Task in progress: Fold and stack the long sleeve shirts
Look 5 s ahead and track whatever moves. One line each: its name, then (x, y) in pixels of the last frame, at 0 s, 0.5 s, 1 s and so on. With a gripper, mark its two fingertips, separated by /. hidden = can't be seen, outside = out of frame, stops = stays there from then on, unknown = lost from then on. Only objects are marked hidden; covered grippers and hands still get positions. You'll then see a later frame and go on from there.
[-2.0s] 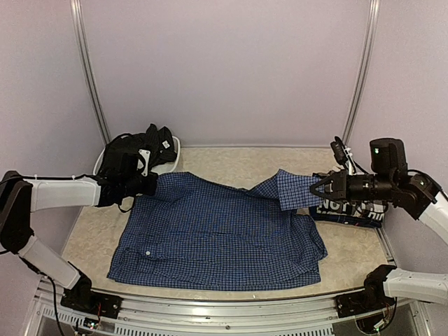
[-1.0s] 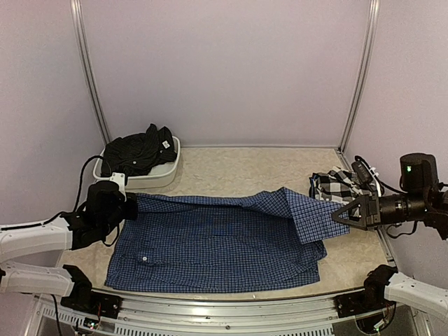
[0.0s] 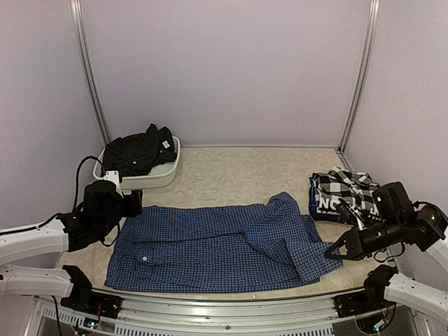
robot's left gripper: (121, 192)/(142, 191) (136, 198)/(156, 195) (145, 210)/(165, 206) (143, 209)/(162, 204) (141, 211)/(160, 206) (137, 232)/(155, 225) (128, 234)/(147, 226) (132, 235)/(144, 230) (135, 235)/(143, 233) (139, 234)/(139, 234) (135, 219)/(135, 219)
robot's right gripper: (326, 255)/(327, 255) (321, 246)/(335, 248) (291, 211)/(308, 210) (288, 205)/(301, 204) (289, 205)/(291, 205) (291, 199)/(291, 199) (291, 202)/(291, 202) stops

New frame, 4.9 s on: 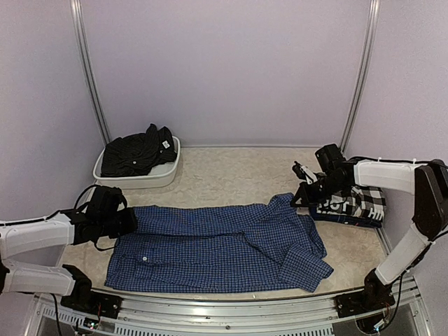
robot's left gripper: (136, 221)/(136, 221) (130, 216)/(130, 216) (130, 215)/(130, 215) (131, 216)/(131, 216) (131, 215)/(132, 215) (131, 217)/(131, 216) (129, 215)/(129, 215) (129, 221)/(129, 221) (129, 220)/(130, 220) (129, 223)/(130, 223) (129, 224)/(129, 224)
robot's right gripper: (291, 204)/(291, 204) (289, 207)/(289, 207) (289, 224)/(297, 226) (284, 225)/(294, 225) (286, 233)/(287, 233) (285, 221)/(285, 221) (289, 238)/(293, 239) (286, 215)/(299, 218) (285, 209)/(293, 213) (287, 209)/(288, 209) (296, 209)/(297, 210)

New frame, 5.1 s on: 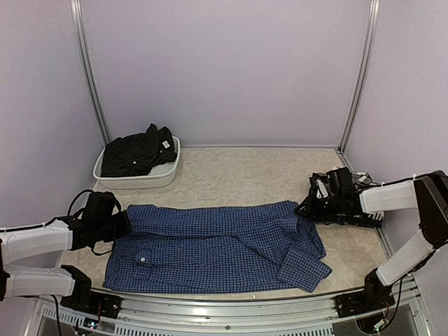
blue checked long sleeve shirt: (217, 248) (217, 248) (217, 248) (217, 245) (218, 234) stops
robot's left gripper: (128, 224)/(128, 224) (124, 224)/(129, 221) (126, 215)/(138, 208) (140, 225)/(153, 218) (142, 213)/(156, 205) (142, 196)/(160, 186) (150, 190)/(170, 182) (149, 195)/(169, 188) (151, 197)/(171, 190) stops
robot's right gripper: (295, 211)/(299, 213) (302, 204)/(309, 207) (275, 199)/(283, 200) (268, 217)/(276, 217) (266, 199)/(275, 199) (272, 180)/(286, 178) (292, 226)/(311, 223) (289, 249)/(304, 245) (284, 243)/(284, 243) (272, 239)/(272, 239) (273, 242)/(273, 242)

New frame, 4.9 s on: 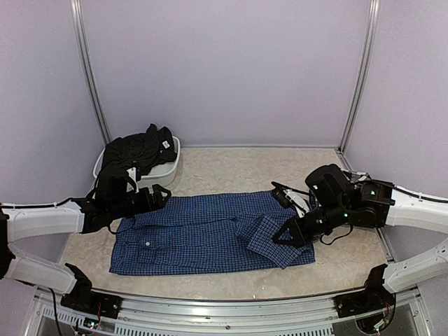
robot's left gripper: (149, 199)/(170, 193) (168, 194)/(188, 201) (195, 207)/(212, 235) (213, 219)/(222, 252) (220, 226)/(222, 257) (233, 230)/(232, 252) (240, 237)/(240, 239) (239, 231)/(239, 231) (249, 182)/(249, 182) (234, 182)/(234, 182) (204, 187)/(204, 187)
robot's right gripper: (274, 240)/(274, 240) (272, 235)/(272, 235) (255, 230)/(255, 230) (246, 234)/(246, 234) (248, 239)/(248, 239) (248, 239)/(248, 239) (247, 238)/(247, 238) (253, 225)/(258, 229) (281, 192)/(288, 196) (291, 189)/(303, 192) (292, 193)/(304, 196)

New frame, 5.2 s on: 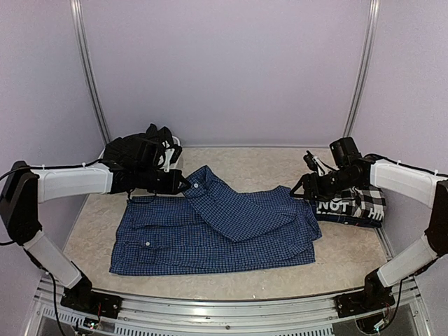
robot's left gripper: (190, 186)/(190, 186) (172, 193)/(172, 193) (168, 200)/(168, 200) (163, 205)/(163, 205) (159, 209)/(159, 209) (153, 215)/(158, 214) (143, 209)/(157, 205) (167, 211)/(183, 210) (164, 220)/(180, 218) (156, 226)/(171, 223) (170, 233)/(187, 231)
robot's right gripper: (291, 194)/(304, 197) (289, 195)/(301, 198) (279, 194)/(290, 196) (272, 196)/(283, 198) (272, 196)/(283, 198) (272, 196)/(283, 198) (274, 203)/(286, 204) (273, 219)/(287, 217) (269, 220)/(283, 219) (258, 202)/(272, 199) (252, 193)/(266, 186)

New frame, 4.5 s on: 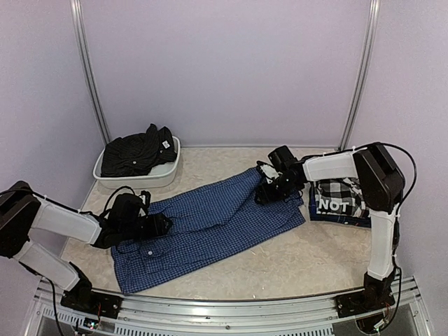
blue checked long sleeve shirt: (207, 227) (209, 227) (209, 227) (210, 227) (211, 228) (222, 228) (222, 228) (224, 225) (228, 220) stops
robot's left gripper: (156, 227)/(172, 223) (170, 232)/(187, 230) (163, 215)/(182, 213) (162, 223)/(180, 222) (174, 231)/(193, 232) (193, 232)/(212, 235) (181, 211)/(206, 214) (169, 209)/(193, 209) (163, 222)/(186, 223) (170, 220)/(191, 227) (167, 218)/(190, 223)
robot's right gripper: (257, 201)/(271, 197) (252, 192)/(266, 185) (256, 204)/(271, 198) (255, 215)/(270, 209) (257, 198)/(272, 191) (256, 186)/(270, 177) (249, 198)/(264, 190) (249, 211)/(264, 205) (259, 194)/(274, 186) (252, 232)/(267, 217) (245, 279)/(257, 260)

